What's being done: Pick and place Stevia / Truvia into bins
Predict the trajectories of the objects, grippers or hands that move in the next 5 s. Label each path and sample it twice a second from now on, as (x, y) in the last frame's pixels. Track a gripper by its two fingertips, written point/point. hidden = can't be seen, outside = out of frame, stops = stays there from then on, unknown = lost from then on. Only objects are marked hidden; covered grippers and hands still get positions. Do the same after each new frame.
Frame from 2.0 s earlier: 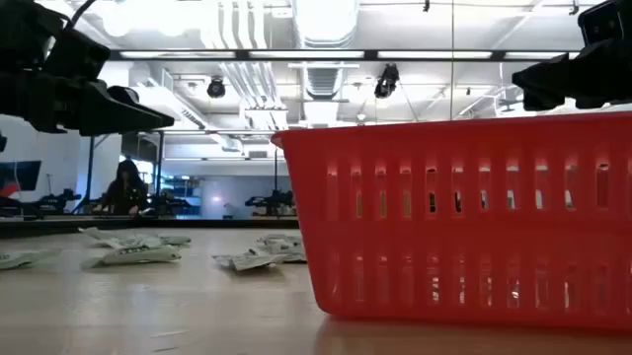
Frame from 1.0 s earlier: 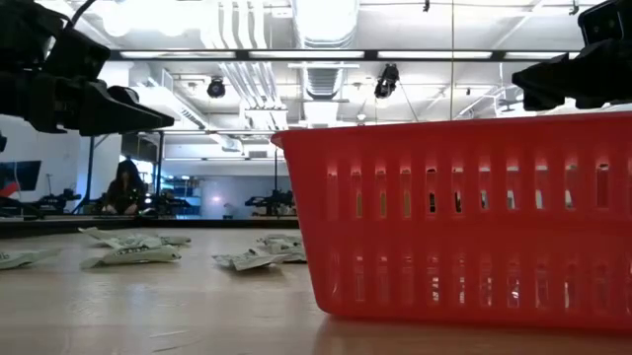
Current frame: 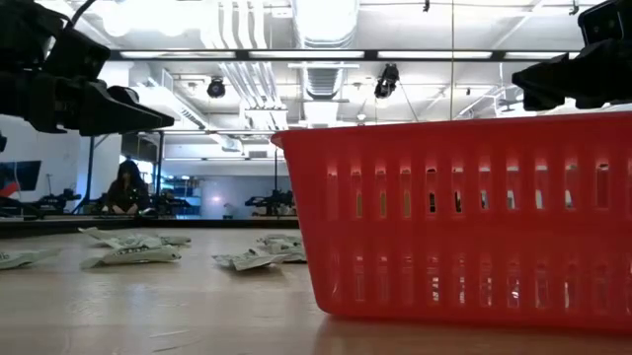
left gripper: (174, 122)/(170, 119) (174, 122)/(170, 119) (177, 100)/(173, 97) (170, 78)/(174, 85) (164, 57)/(176, 73) (157, 53)/(174, 75) (150, 122)/(161, 131) (142, 191)/(147, 187) (107, 218)/(113, 214) (110, 226)/(116, 221) (105, 239)/(112, 235)
right gripper: (512, 77)/(515, 81) (512, 67)/(513, 71) (520, 46)/(511, 56) (519, 54)/(509, 64) (518, 62)/(508, 72) (515, 70)/(507, 81) (509, 82)/(507, 90) (504, 94)/(507, 100) (502, 89)/(506, 96) (502, 89)/(506, 96) (505, 89)/(507, 102)

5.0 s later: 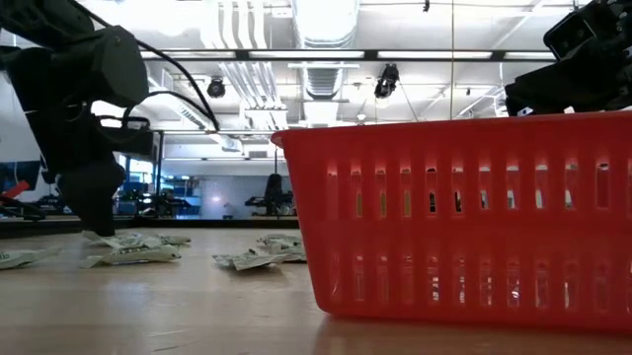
pale green Stevia packet: (106, 239) (103, 239) (122, 216) (213, 113) (312, 155) (408, 239) (446, 272) stops
left gripper: (105, 239)/(112, 235) (100, 239)/(106, 236) (119, 216)/(125, 213) (205, 118)/(211, 111) (293, 110)/(300, 103) (379, 130)/(386, 124) (392, 118)/(401, 109) (320, 111)/(327, 102) (235, 191)/(260, 186) (226, 210)/(251, 204) (224, 212)/(249, 205)
right gripper: (505, 89)/(507, 102) (505, 89)/(507, 102) (505, 89)/(507, 102) (505, 89)/(507, 102) (508, 94)/(507, 103) (512, 102)/(507, 106) (524, 128)/(515, 125) (548, 185)/(528, 182) (563, 212)/(533, 207) (578, 232)/(550, 227) (591, 241)/(573, 237)

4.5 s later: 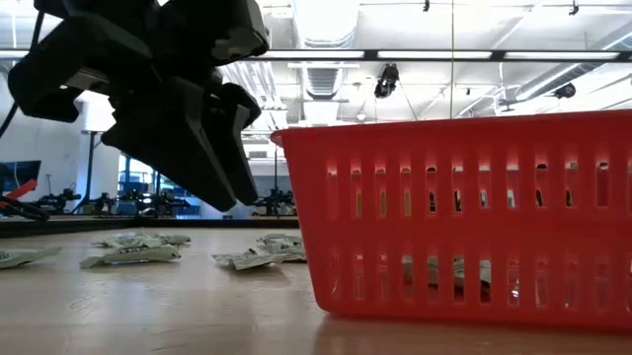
pale green Stevia packet: (249, 260) (249, 260) (249, 260) (249, 260) (249, 260) (249, 260) (254, 260) (248, 256) (270, 203) (321, 77) (391, 104)
white Truvia packet: hidden hidden hidden hidden (599, 115) (575, 257) (570, 286) stops
left gripper: (226, 210)/(251, 204) (224, 212)/(249, 205) (222, 214)/(246, 207) (222, 214)/(246, 207) (223, 212)/(248, 206) (227, 210)/(252, 204) (221, 256)/(248, 245) (226, 260)/(238, 251) (246, 206)/(253, 199) (293, 104)/(300, 92) (344, 94)/(354, 83)
right gripper: (578, 232)/(550, 227) (591, 241)/(573, 237) (605, 250)/(596, 247) (617, 185)/(611, 180) (610, 89)/(602, 83) (578, 82)/(543, 76) (618, 45)/(560, 43) (630, 20)/(601, 20) outside outside outside

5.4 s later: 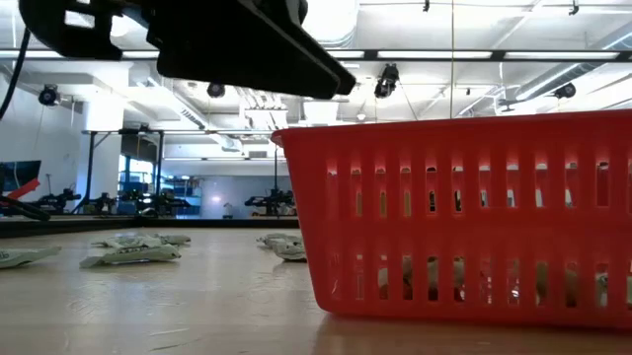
pale green Stevia packet: (133, 255) (133, 255) (133, 255) (133, 255) (133, 255) (133, 255) (133, 255) (133, 255) (133, 251) (126, 245) (216, 216)
white Truvia packet: hidden hidden hidden hidden (624, 89) (570, 84) (555, 270) (534, 273) stops
left gripper: (332, 96)/(354, 87) (316, 100)/(338, 93) (299, 105)/(323, 99) (276, 122)/(304, 115) (207, 201)/(233, 188) (196, 204)/(225, 194) (184, 211)/(213, 201) (140, 239)/(163, 229) (122, 263)/(148, 252) (130, 264)/(144, 256) (207, 208)/(216, 200)
right gripper: outside outside outside outside (630, 87)/(630, 81) (574, 83)/(567, 73) (564, 107)/(539, 100) (601, 66)/(543, 53) (627, 39)/(571, 30) (630, 38)/(591, 31) outside

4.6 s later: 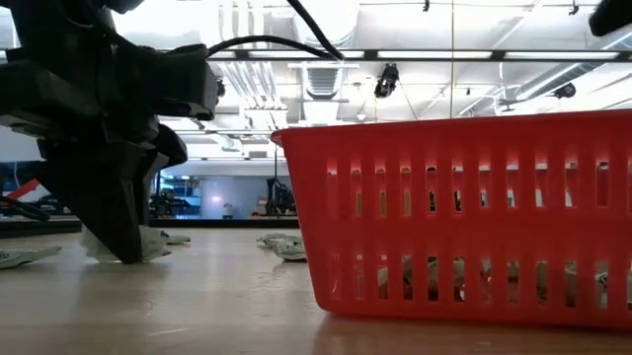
pale green Stevia packet: (124, 244) (239, 209) (354, 174) (450, 157) (462, 199) stops
left gripper: (132, 263)/(143, 256) (225, 195)/(235, 186) (319, 126)/(326, 115) (377, 76)/(383, 63) (304, 95)/(315, 87) (262, 99)/(293, 103) (254, 100)/(288, 106) (251, 103)/(286, 110) (250, 106)/(285, 112) stops
right gripper: (630, 39)/(594, 32) outside outside outside (630, 181)/(621, 176) (624, 226)/(593, 220) (610, 250)/(577, 243) (597, 244)/(581, 239) (618, 203)/(600, 197) (630, 200)/(604, 195) (630, 238)/(607, 232)

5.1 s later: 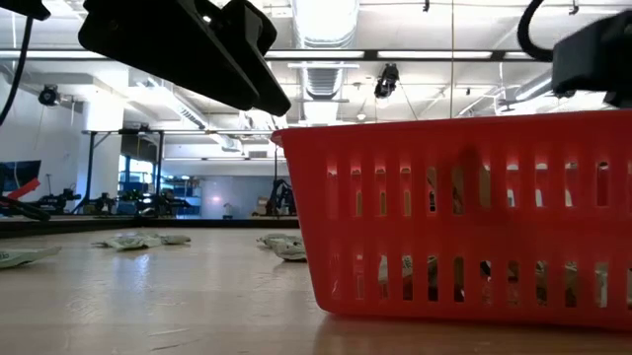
pale green Stevia packet: (22, 258) (22, 258) (22, 258) (22, 258) (22, 258) (22, 258) (22, 258) (16, 258) (8, 257) stops
white Truvia packet: hidden hidden hidden hidden (543, 105) (552, 251) (553, 270) stops
left gripper: (249, 108)/(283, 114) (247, 112)/(282, 117) (245, 115)/(280, 119) (238, 131)/(274, 132) (214, 168)/(250, 163) (177, 209)/(213, 197) (114, 239)/(138, 231) (73, 242)/(96, 235) (38, 239)/(63, 231) (0, 247)/(8, 237) (0, 264)/(8, 250)
right gripper: (630, 247)/(607, 241) (623, 210)/(605, 205) (615, 174)/(602, 169) (585, 114)/(576, 108) (561, 58)/(537, 52) (590, 62)/(530, 65) (603, 61)/(559, 33) (611, 62)/(569, 27) (620, 62)/(573, 29) stops

